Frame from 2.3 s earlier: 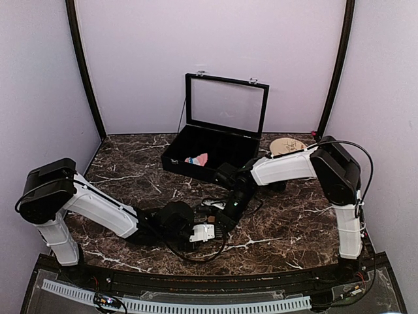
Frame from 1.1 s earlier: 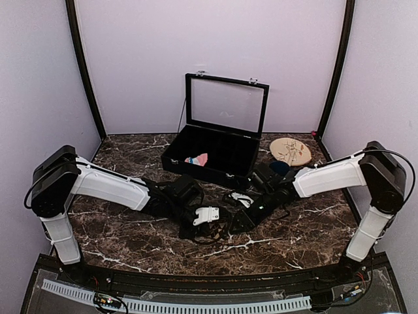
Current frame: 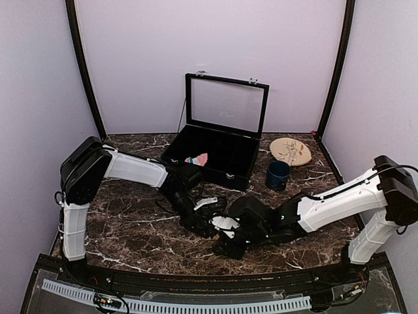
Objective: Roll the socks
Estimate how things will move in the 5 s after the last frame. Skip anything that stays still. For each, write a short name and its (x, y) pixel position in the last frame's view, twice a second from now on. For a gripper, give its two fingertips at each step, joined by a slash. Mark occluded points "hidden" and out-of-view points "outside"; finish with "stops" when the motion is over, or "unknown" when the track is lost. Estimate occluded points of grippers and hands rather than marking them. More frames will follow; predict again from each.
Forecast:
robot's left gripper: (207, 236)/(207, 237) (207, 238)/(207, 238) (207, 238)/(207, 238) (207, 238)/(207, 238) (207, 238)/(207, 239) (207, 238)/(207, 239) (206, 239)/(207, 239) (203, 233)/(204, 235) (193, 223)/(194, 225) (187, 208)/(190, 214) (201, 222)/(203, 233)
robot's right gripper: (213, 251)/(217, 243) (218, 233)/(225, 221) (219, 228)/(225, 215) (218, 246)/(222, 231) (217, 246)/(221, 232) (216, 243)/(219, 232) (217, 241)/(218, 239) (218, 239)/(218, 239) (218, 238)/(218, 238) (218, 237)/(218, 237) (223, 238)/(223, 238)

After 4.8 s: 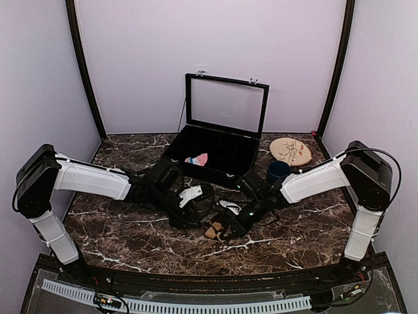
robot's left gripper: (198, 216)/(201, 225) (204, 219)/(205, 233) (213, 229)/(212, 243) (214, 228)/(212, 242) (215, 233)/(213, 244) (215, 236)/(214, 242) (215, 239)/(215, 240) (215, 239)/(215, 240) (215, 239)/(215, 240) (212, 239)/(212, 239) (212, 241)/(212, 241)
robot's right gripper: (222, 238)/(222, 238) (223, 240)/(223, 240) (224, 241)/(224, 241) (224, 242)/(225, 242) (225, 242)/(225, 242) (225, 242)/(225, 242) (224, 242)/(226, 241) (228, 235)/(231, 234) (237, 232)/(241, 231) (248, 225)/(252, 223) (237, 236)/(244, 227)

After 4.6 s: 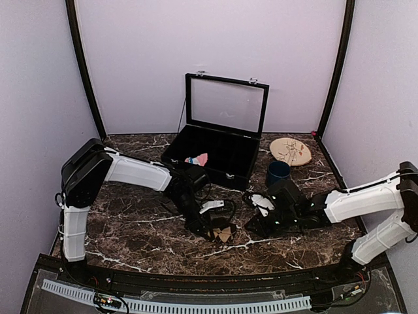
brown argyle socks: (222, 232) (221, 234) (219, 234) (218, 234) (217, 234) (216, 234) (213, 233) (212, 232) stops
robot's left gripper: (212, 239)/(212, 239) (211, 241)/(211, 242) (210, 242)/(210, 242) (209, 242)/(209, 243) (209, 243)/(209, 243) (207, 240)/(208, 243) (202, 235)/(203, 239) (194, 225)/(196, 230) (189, 214)/(192, 221) (193, 216)/(196, 227) (201, 222)/(202, 236)
robot's right gripper: (245, 227)/(250, 223) (231, 241)/(238, 230) (221, 245)/(227, 231) (219, 248)/(223, 235) (221, 245)/(221, 243) (220, 245)/(220, 243) (218, 242)/(218, 241) stops

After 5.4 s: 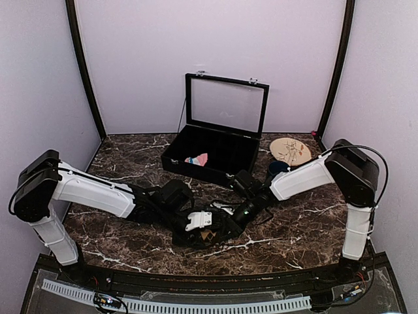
robot's left gripper: (204, 230)/(204, 245) (206, 231)/(205, 244) (207, 235)/(206, 243) (208, 238)/(207, 241) (209, 236)/(209, 239) (209, 236)/(209, 238) (210, 238)/(210, 240) (209, 238)/(208, 240) (208, 240)/(208, 241) stops
robot's right gripper: (216, 241)/(217, 241) (217, 242)/(217, 242) (217, 243)/(217, 242) (218, 243)/(219, 242) (222, 241)/(225, 239) (230, 236)/(233, 234) (238, 227)/(243, 222) (233, 238)/(239, 229) (217, 245)/(223, 231) (215, 248)/(220, 234) (217, 245)/(218, 241)

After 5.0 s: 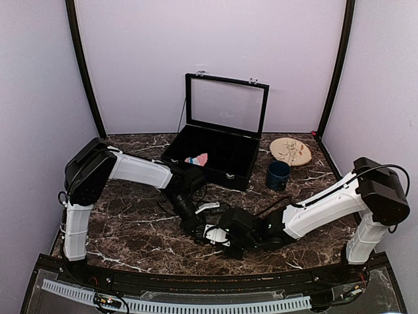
robot's left gripper: (207, 242)/(207, 243) (205, 237)/(206, 240) (198, 231)/(199, 236) (193, 217)/(195, 224) (197, 215)/(199, 226) (199, 221)/(200, 233) (204, 231)/(203, 245) (206, 233)/(205, 247) (207, 236)/(205, 249) (207, 239)/(206, 248) (209, 242)/(208, 247)

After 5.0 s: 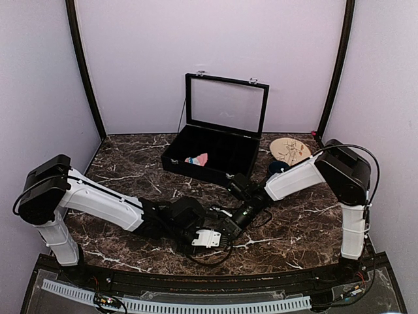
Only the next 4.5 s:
robot's left gripper: (209, 241)/(208, 247) (214, 243)/(213, 248) stops
robot's right gripper: (215, 246)/(216, 246) (219, 246)/(222, 246) (224, 244)/(227, 243) (230, 241)/(235, 239) (237, 234)/(241, 230) (236, 243)/(242, 235) (232, 246)/(239, 234) (225, 250)/(232, 236) (225, 247)/(232, 233) (224, 247)/(231, 232)

